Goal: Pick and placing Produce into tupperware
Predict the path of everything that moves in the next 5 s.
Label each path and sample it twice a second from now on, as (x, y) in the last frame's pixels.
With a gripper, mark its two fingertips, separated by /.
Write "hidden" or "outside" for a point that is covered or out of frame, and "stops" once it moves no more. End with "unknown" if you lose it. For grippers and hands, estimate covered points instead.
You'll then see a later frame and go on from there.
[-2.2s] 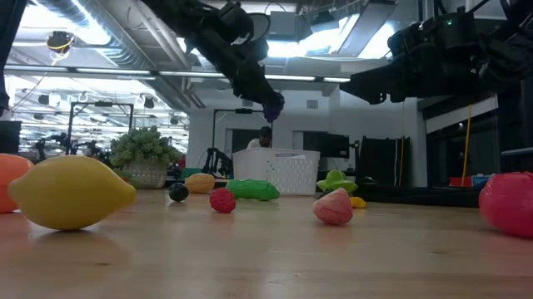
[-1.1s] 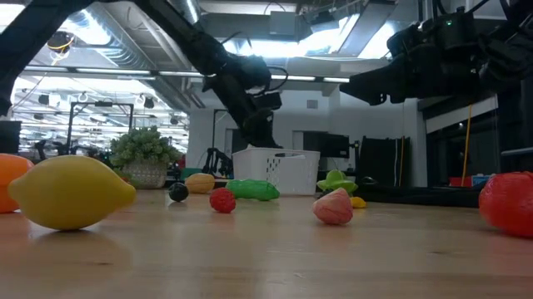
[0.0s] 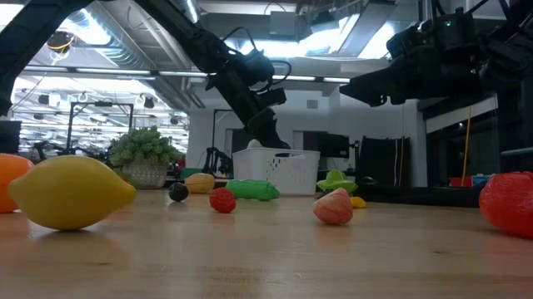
purple toy grapes: (283, 162) (288, 169) (294, 176) stops
robot's left gripper: (280, 150)/(283, 151) (280, 150)/(283, 151) (277, 152)/(281, 153) (277, 132)/(279, 130) (248, 120)/(250, 117) (218, 133)/(217, 128) (206, 141)/(207, 141) (202, 168)/(199, 173) (203, 176)/(200, 184) (203, 180)/(197, 189) (206, 184)/(200, 193)
robot's right gripper: (348, 84)/(339, 91) (348, 84)/(339, 91) (348, 84)/(339, 91) (350, 92)/(340, 99) (351, 96)/(341, 102) stops

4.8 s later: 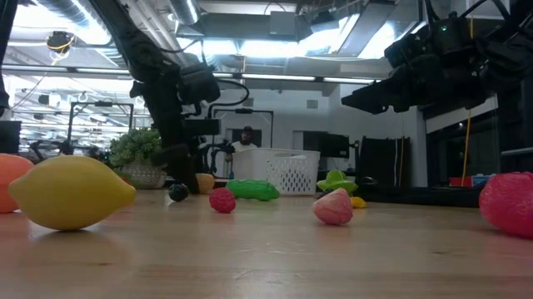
tan oval toy fruit: (200, 184) (200, 184) (198, 184) (203, 164) (218, 114) (232, 86) (242, 90) (252, 95) (254, 98) (260, 110) (265, 112)
robot's left gripper: (203, 186)/(196, 196) (205, 185)/(199, 193) (199, 185)/(195, 192) (198, 182)/(195, 188) (220, 132)/(219, 132) (240, 86)/(239, 81) (247, 95)/(247, 91) (257, 100)/(258, 96) (257, 102)/(261, 99) (260, 113)/(264, 111) (267, 117)/(270, 116)

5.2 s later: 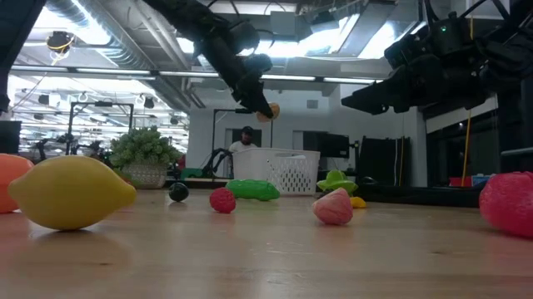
robot's left gripper: (268, 116)/(270, 115) (268, 122)/(270, 120) (273, 162)/(275, 162) (273, 166)/(276, 165) (274, 147)/(277, 147) (281, 105)/(281, 101) (269, 102)/(271, 98) (215, 75)/(216, 71) (198, 84)/(195, 79) (197, 87)/(193, 82) (195, 93)/(191, 87)
robot's right gripper: (351, 97)/(341, 103) (351, 98)/(341, 103) (352, 99)/(341, 104) (352, 100)/(341, 105) (352, 100)/(341, 105) (351, 96)/(340, 101) (352, 98)/(341, 105) (349, 95)/(339, 101) (346, 98)/(333, 105) (339, 132)/(321, 136) (338, 141)/(317, 141)

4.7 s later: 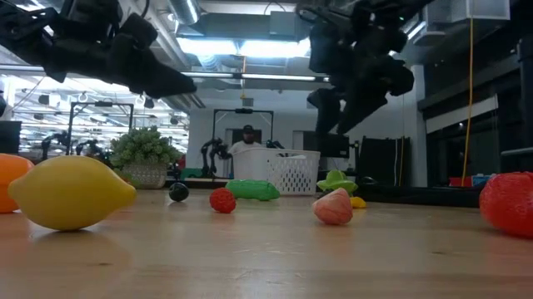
light green toy starfruit: (336, 183) (336, 183) (336, 183) (336, 183) (336, 183) (341, 182) (342, 184) (343, 184) (338, 172) (325, 143) (317, 121)
robot's left gripper: (196, 89)/(192, 83) (195, 93)/(191, 88) (195, 93)/(191, 88) (195, 93)/(191, 88) (193, 98)/(189, 94) stops
robot's right gripper: (342, 134)/(321, 139) (338, 140)/(319, 141) (337, 140)/(319, 141) (348, 164)/(326, 164) (357, 178)/(331, 175) (357, 195)/(331, 191) (359, 205)/(332, 200) (356, 205)/(334, 201) (356, 205)/(336, 200) (330, 179)/(314, 177) (313, 113)/(306, 116)

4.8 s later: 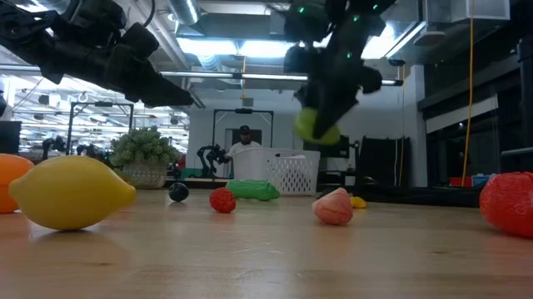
light green toy starfruit: (316, 126) (317, 113) (317, 101) (317, 90) (313, 86) (284, 90) (273, 95) (274, 100) (277, 107) (282, 118) (279, 139)
robot's left gripper: (192, 101)/(189, 97) (192, 102)/(188, 97) (193, 101)/(189, 96) (198, 104)/(191, 99) (201, 112)/(195, 107) (202, 107)/(197, 103) stops
robot's right gripper: (316, 135)/(305, 136) (310, 101)/(305, 106) (303, 89)/(298, 94) (305, 81)/(300, 88) (300, 82)/(299, 87) (270, 86)/(272, 91) (251, 94)/(255, 99) (257, 106)/(260, 109) (272, 109)/(275, 112) (276, 113)/(279, 116) (271, 146)/(273, 149)

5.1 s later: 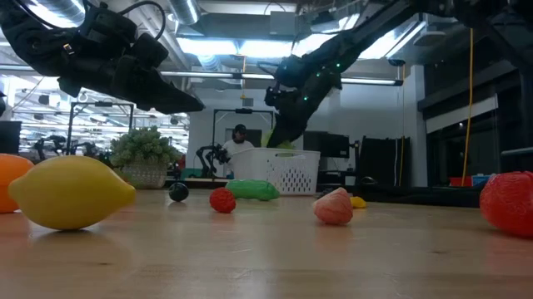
light green toy starfruit: (277, 145) (277, 159) hidden hidden hidden hidden hidden hidden hidden hidden hidden
robot's left gripper: (202, 107)/(196, 103) (202, 107)/(196, 103) (202, 107)/(197, 103) (201, 111)/(196, 107) (202, 109)/(195, 105) (193, 120)/(185, 118) (147, 98)/(134, 91) (116, 123)/(106, 121) (106, 135)/(114, 131) (116, 132)/(126, 127) (118, 132)/(128, 127)
robot's right gripper: (267, 148)/(270, 151) (261, 157)/(263, 161) (261, 149)/(264, 154) (266, 125)/(265, 131) (295, 86)/(291, 92) (312, 92)/(306, 99) (311, 89)/(305, 97) (308, 84)/(304, 91) (308, 76)/(302, 88) (312, 60)/(300, 75) (316, 54)/(301, 70)

